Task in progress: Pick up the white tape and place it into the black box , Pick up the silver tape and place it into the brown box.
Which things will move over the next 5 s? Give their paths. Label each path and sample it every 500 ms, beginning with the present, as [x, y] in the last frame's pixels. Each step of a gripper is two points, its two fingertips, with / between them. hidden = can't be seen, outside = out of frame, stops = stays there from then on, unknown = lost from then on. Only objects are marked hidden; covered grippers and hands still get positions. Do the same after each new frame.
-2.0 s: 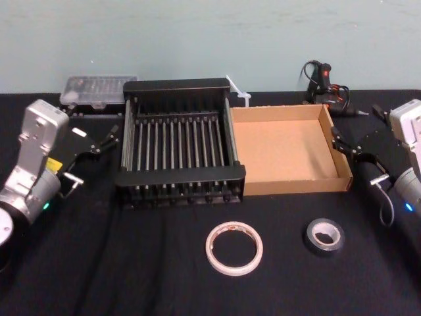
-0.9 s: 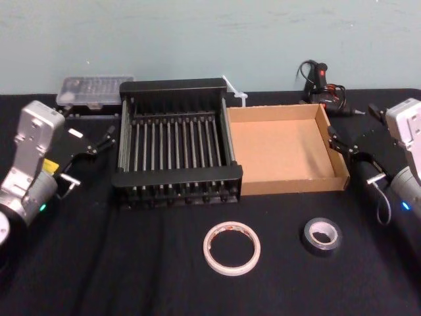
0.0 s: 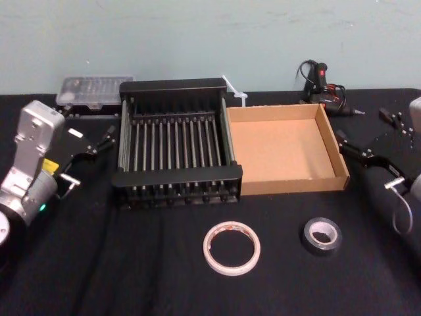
robot's right gripper: [346, 133]/[385, 115] [348, 163]/[386, 144] [337, 198]/[372, 177] [330, 214]/[364, 192] [329, 226]/[362, 205] [325, 231]/[357, 211] [323, 231]/[354, 212] [323, 231]/[355, 212] [327, 228]/[349, 214] [336, 224]/[343, 219] [338, 223]/[343, 220]

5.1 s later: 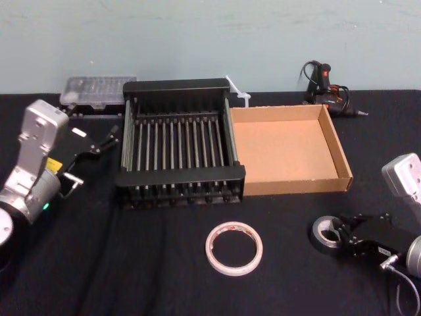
silver tape roll: [330, 234] [330, 233] [334, 210] [332, 177] [325, 159] [319, 153] [317, 163] [321, 165] stops
robot's right gripper: [338, 223]/[343, 220] [338, 222]/[343, 219] [344, 201]/[348, 199] [347, 168]/[352, 166] [340, 147]/[346, 145] [332, 139]/[337, 138] [332, 139]/[337, 138] [324, 141]/[343, 135] [317, 144]/[350, 133] [316, 144]/[350, 132] [308, 158]/[342, 144]

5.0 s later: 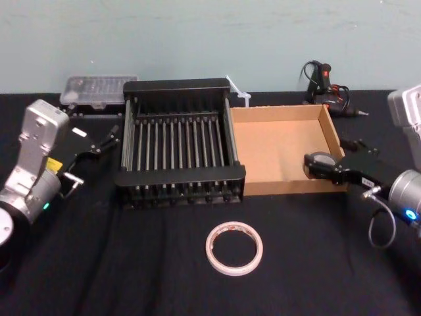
robot's right gripper: [308, 158]/[342, 144] [287, 190]/[316, 170] [268, 212]/[294, 187] [254, 222]/[278, 196] [244, 232]/[266, 203] [237, 237]/[258, 208] [233, 242]/[253, 212] [230, 245]/[250, 214] stops

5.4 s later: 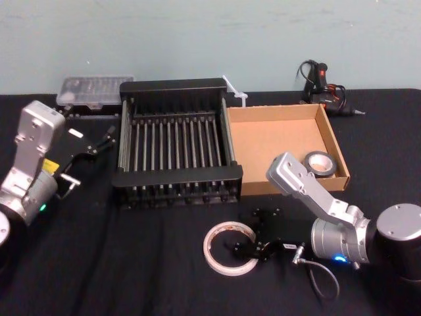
white tape roll: [234, 249] [232, 253] [233, 254] [234, 254] [254, 242] [279, 215] [296, 185] [278, 161] [255, 147] [230, 140] [212, 138]
robot's right gripper: [232, 241]/[246, 220] [238, 234]/[243, 226] [240, 232]/[243, 228] [241, 232]/[243, 229] [257, 221]/[259, 217] [297, 197]/[300, 194] [311, 165]/[314, 162] [293, 143]/[296, 140] [266, 129]/[270, 126] [239, 123]/[242, 120] [222, 119]/[225, 116]

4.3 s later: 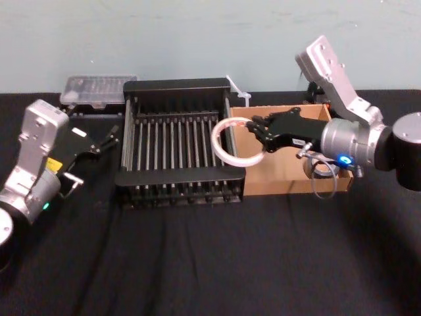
white tape roll: [239, 142] [217, 137] [209, 142] [204, 148] [202, 154] [201, 159] [201, 163] stops
robot's right gripper: [250, 125]/[254, 122] [226, 120]/[229, 117] [216, 119]/[219, 117] [216, 119]/[219, 116] [210, 123]/[222, 112] [205, 128]/[228, 107] [234, 113]/[263, 90] [289, 134]/[323, 112] [310, 147]/[347, 126] stops

